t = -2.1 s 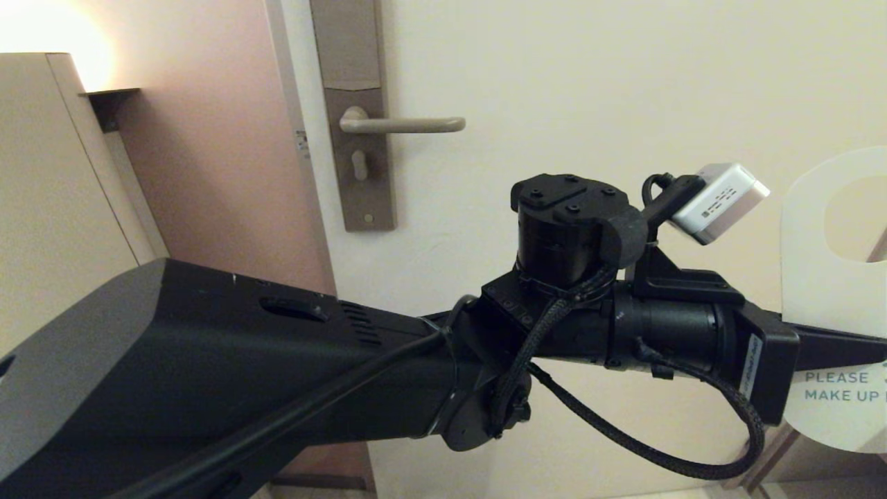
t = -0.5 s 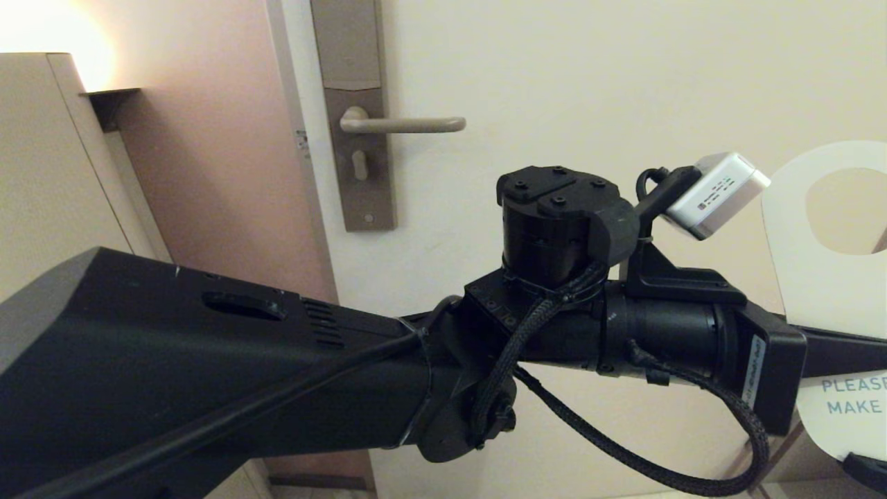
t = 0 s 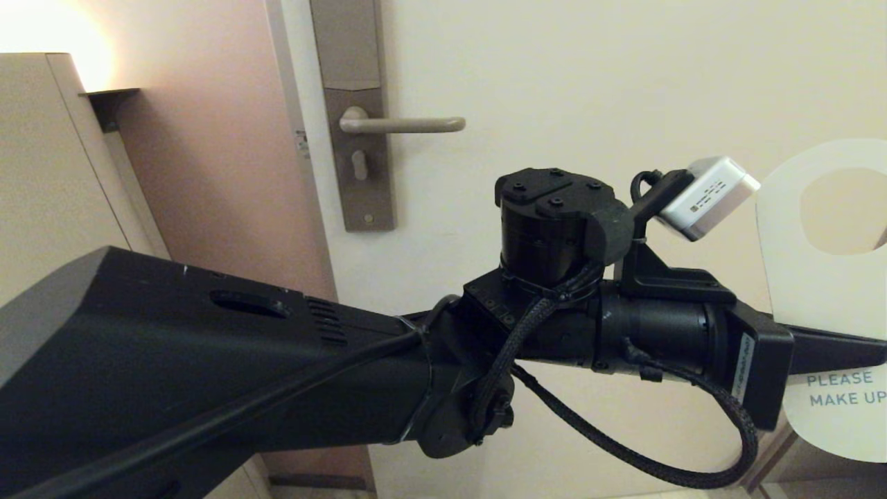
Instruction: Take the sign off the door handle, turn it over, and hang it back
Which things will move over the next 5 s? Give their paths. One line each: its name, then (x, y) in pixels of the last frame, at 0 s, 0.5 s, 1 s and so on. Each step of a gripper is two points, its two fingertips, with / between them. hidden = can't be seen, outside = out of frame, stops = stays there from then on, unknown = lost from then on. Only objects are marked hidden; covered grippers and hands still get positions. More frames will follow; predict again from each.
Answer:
robot's left gripper: (863, 353)/(867, 356) (855, 369)/(859, 372) (875, 374)/(880, 376) (886, 360)/outside (878, 368)/(883, 370) (868, 376)/(872, 378) (868, 375)/(872, 378) (877, 365)/(881, 368) (880, 366)/(884, 369) (877, 368)/(881, 371) (870, 366)/(874, 369)
robot's right gripper: outside/(827, 423) outside/(818, 431) outside/(808, 418) (832, 479)/(812, 389) (838, 408)/(819, 338) (836, 408)/(818, 338) (838, 421)/(816, 345) (844, 418)/(819, 341) (845, 416)/(820, 339) (845, 418)/(820, 341) (836, 400)/(821, 352)

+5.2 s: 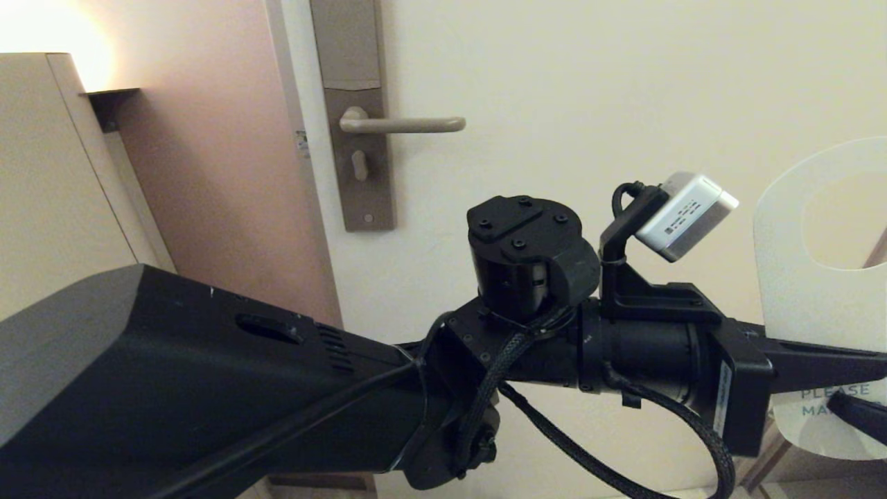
double-sided door hanger sign: (855, 299) (833, 291) (830, 290) (826, 292) (826, 295) (829, 292) (829, 292) (829, 294) (833, 299) (839, 297) (849, 292)
robot's left gripper: (868, 365)/(872, 368) (866, 366)/(870, 369) (865, 367)/(869, 370) (838, 350)/outside (815, 332)/outside (761, 330)/(877, 420) (699, 322)/(800, 418) (649, 274)/(736, 356) (612, 270)/(631, 288) (448, 282)/(449, 283) (273, 305)/(275, 306)
robot's right gripper: (832, 390)/(822, 358) (827, 373)/(827, 371) (827, 372)/(827, 370) (826, 372)/(826, 370) (832, 379)/(831, 377) (836, 379)/(835, 377) (836, 378)/(835, 376) (836, 379)/(835, 377) (840, 387)/(840, 385) (844, 385)/(843, 383) (857, 382)/(856, 380)

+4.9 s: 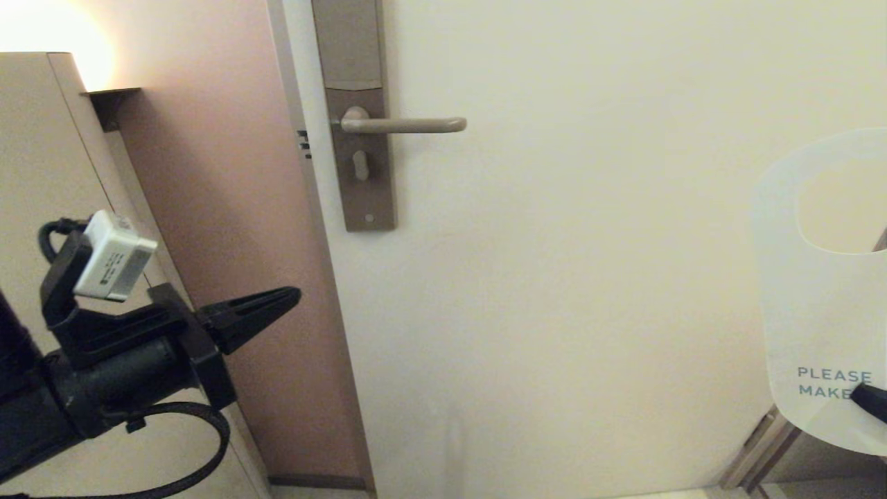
double-sided door hanger sign: (850, 291) (847, 297) (845, 302) (837, 315) (831, 327) (824, 313) (816, 252) (798, 212) (769, 184) (736, 159) (698, 150)
robot's left gripper: (294, 300)/(295, 301) (161, 359)/(163, 359) (115, 444)/(117, 445) outside outside outside stops
robot's right gripper: (856, 383)/(855, 381) (854, 386)/(853, 384) (851, 391)/(851, 389) (845, 398)/(844, 396) (833, 407)/(833, 405) (829, 409)/(829, 407) (810, 340)/(811, 339) (772, 277)/(773, 277) (752, 236)/(754, 235) (729, 223)/(731, 222) (688, 217)/(689, 216)

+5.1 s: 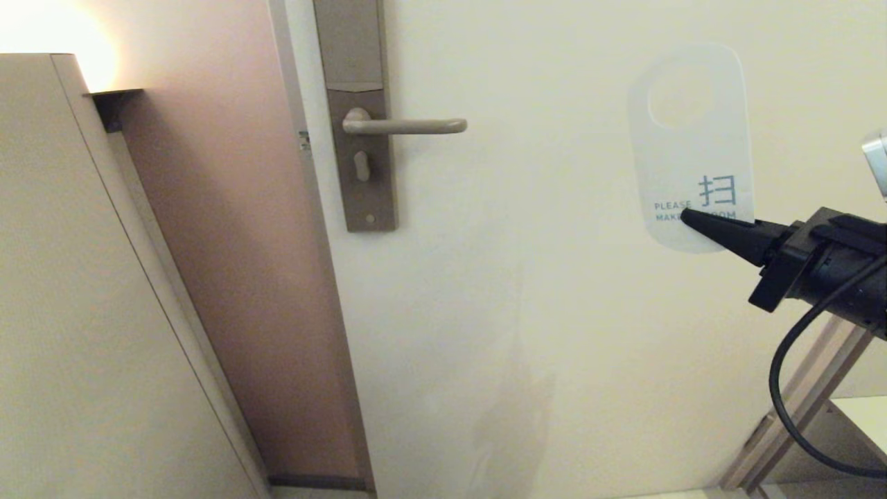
double-sided door hanger sign: (693, 148) (632, 140) (596, 125) (569, 120) (542, 116) (519, 103) (504, 111) (495, 129) (488, 144) (462, 166) (446, 171)
robot's right gripper: (683, 211)/(684, 210) (628, 199)/(629, 198) (594, 187)/(596, 186) (560, 184)/(561, 183) (545, 174)/(546, 173) (525, 158)/(526, 157) (500, 171)/(501, 170) (486, 187)/(487, 186) (482, 199)/(484, 199) (471, 212)/(473, 211) (457, 216)/(459, 215)

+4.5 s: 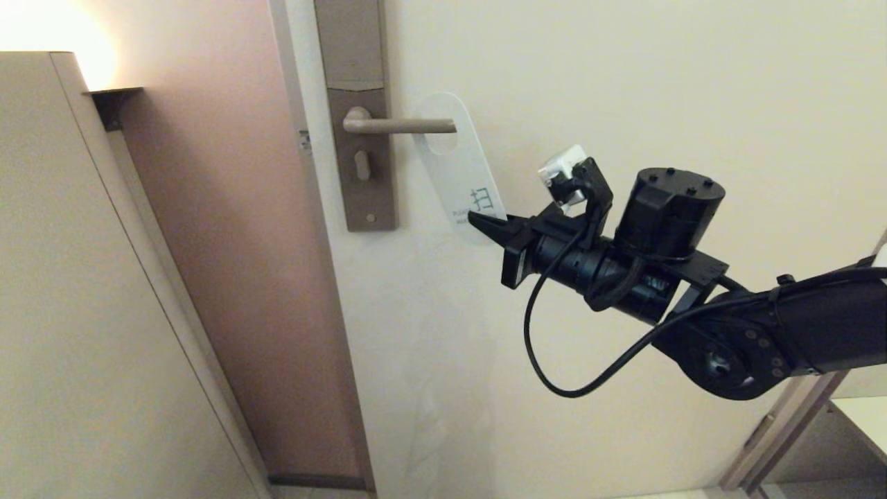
double-sided door hanger sign: (460, 168) (445, 171) (430, 176) (415, 176) (412, 179) (410, 182) (408, 182) (407, 182) (407, 182) (393, 182) (382, 181)
robot's right gripper: (471, 212)/(472, 211) (455, 216)/(456, 215) (426, 230)/(427, 229) (408, 250)/(430, 225) (402, 261)/(443, 217) (431, 220)/(480, 192) (449, 209)/(479, 193) (460, 199)/(462, 199) (438, 184)/(439, 183) (401, 170)/(403, 169) (372, 195)/(373, 194)

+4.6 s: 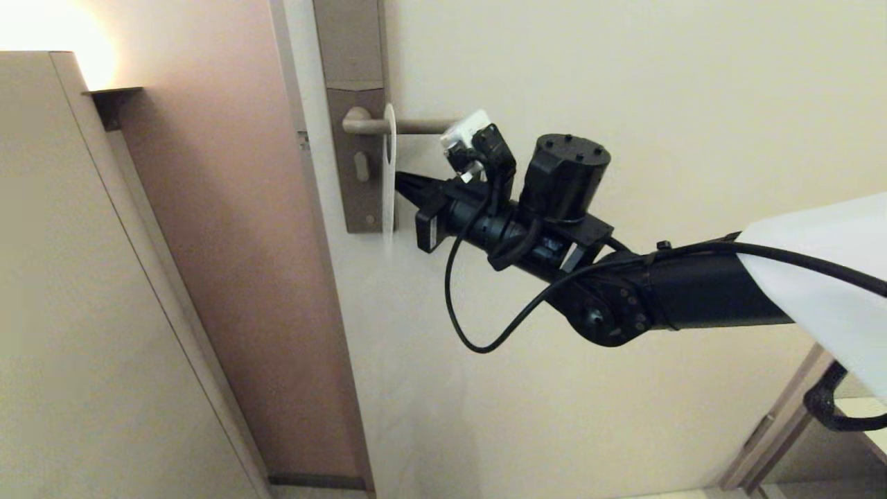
double-sided door hanger sign: (389, 182) (381, 181) (372, 181) (364, 180) (358, 178) stops
robot's right gripper: (393, 173)/(394, 172) (370, 198)/(371, 197) (367, 181)/(368, 180) (344, 178)/(346, 177) (333, 174)/(334, 173) (347, 175)/(349, 174) (353, 190)/(354, 189) (357, 192)/(358, 191) (369, 200)/(370, 199) (408, 208)/(409, 207) (532, 182)/(533, 181)

